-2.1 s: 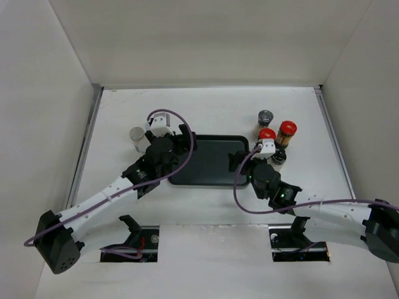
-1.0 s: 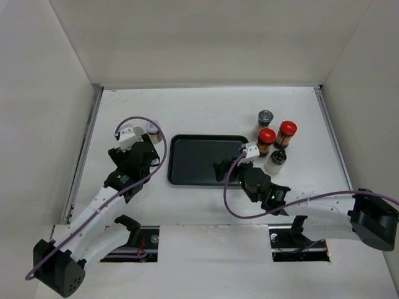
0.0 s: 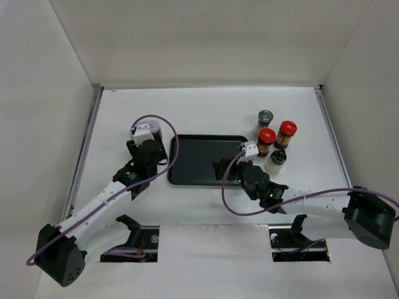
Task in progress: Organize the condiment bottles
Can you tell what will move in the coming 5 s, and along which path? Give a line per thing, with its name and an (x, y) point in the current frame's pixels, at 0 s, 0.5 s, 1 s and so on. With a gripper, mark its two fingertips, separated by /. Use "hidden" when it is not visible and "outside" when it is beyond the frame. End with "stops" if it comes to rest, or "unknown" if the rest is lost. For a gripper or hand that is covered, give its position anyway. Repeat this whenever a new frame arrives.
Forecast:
robot's left gripper: (143, 149)/(158, 145) (167, 132)/(182, 131) (173, 134)/(188, 133) (172, 130)/(191, 129) (150, 125)/(173, 119) (129, 138)/(150, 129) (130, 137)/(143, 130) (138, 145)/(153, 140) (184, 145)/(199, 146) (194, 130)/(208, 130) (195, 128)/(210, 129)
robot's right gripper: (213, 162)/(231, 157) (218, 157)/(236, 154) (219, 156)/(237, 153) (220, 156)/(238, 153) (221, 153)/(240, 151) (220, 155)/(239, 153) (220, 155)/(239, 153) (221, 155)/(240, 153) (238, 149)/(247, 150) stops

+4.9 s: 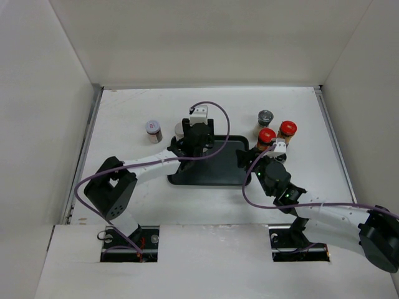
short white-lid jar: (153, 131) (153, 131) hidden hidden hidden hidden hidden hidden hidden (183, 165) (183, 165)
robot's left gripper: (195, 129)/(209, 129) (194, 123)/(216, 123) (142, 109)/(163, 100) (144, 130)/(163, 124) (146, 129)/(159, 124) (145, 139)/(160, 135) (172, 154)/(188, 154) (175, 160)/(190, 161) (171, 156)/(194, 155) (151, 137)/(156, 135) (150, 146)/(157, 143)
robot's right gripper: (237, 150)/(247, 150) (236, 150)/(247, 150) (236, 150)/(247, 151) (234, 151)/(246, 152) (234, 152)/(246, 152) (232, 151)/(248, 152) (232, 151)/(249, 152) (232, 151)/(248, 151) (238, 150)/(242, 150) (244, 138)/(256, 140) (259, 129)/(280, 134)

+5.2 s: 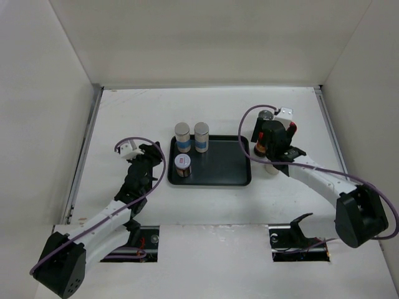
red-lid sauce jar: (264, 143) (262, 141) (248, 140) (228, 140) (221, 137) stops
red-lid sauce jar: (285, 135) (285, 135) (285, 135) (285, 135) (285, 135) (285, 135) (285, 135) hidden hidden hidden (252, 133)
robot's right gripper: (259, 132)/(280, 136) (258, 133)/(273, 136) (256, 129)/(273, 132) (223, 133)/(239, 132) (212, 131)/(228, 130) (220, 118)/(240, 119) (278, 112)/(298, 121) (280, 120)/(300, 129) (280, 127)/(294, 134) (286, 118)/(302, 125) (240, 128)/(256, 129)

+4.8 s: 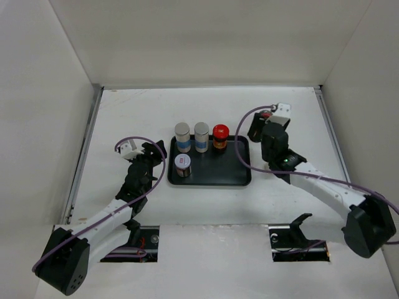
red-lid sauce jar: (264, 126) (239, 139) stops
grinder with clear grey cap: hidden (263, 123) (263, 123) (263, 123) (263, 123) (263, 123) (242, 132) (220, 148) (211, 160) (202, 169) (201, 169)
robot's right gripper: (255, 120)/(272, 123) (232, 134)/(247, 134) (229, 130)/(247, 131) (255, 117)/(272, 121) (255, 114)/(274, 118) (257, 116)/(271, 119) (254, 99)/(271, 101) (208, 146)/(222, 141) (194, 166)/(208, 159) (210, 144)/(231, 139) (270, 144)/(291, 152)

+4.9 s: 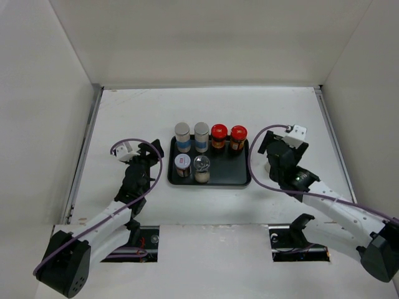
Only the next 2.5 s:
white bottle with black cap: (276, 161) hidden hidden (226, 167) (222, 168) (221, 168)
robot's left gripper: (144, 146)/(157, 139) (145, 147)/(158, 140) (142, 150)/(160, 140) (138, 152)/(156, 140) (136, 147)/(154, 133) (142, 144)/(162, 131)
robot's right gripper: (268, 140)/(290, 147) (268, 153)/(284, 159) (253, 152)/(268, 155) (217, 164)/(232, 161) (222, 150)/(243, 149) (269, 136)/(285, 146)

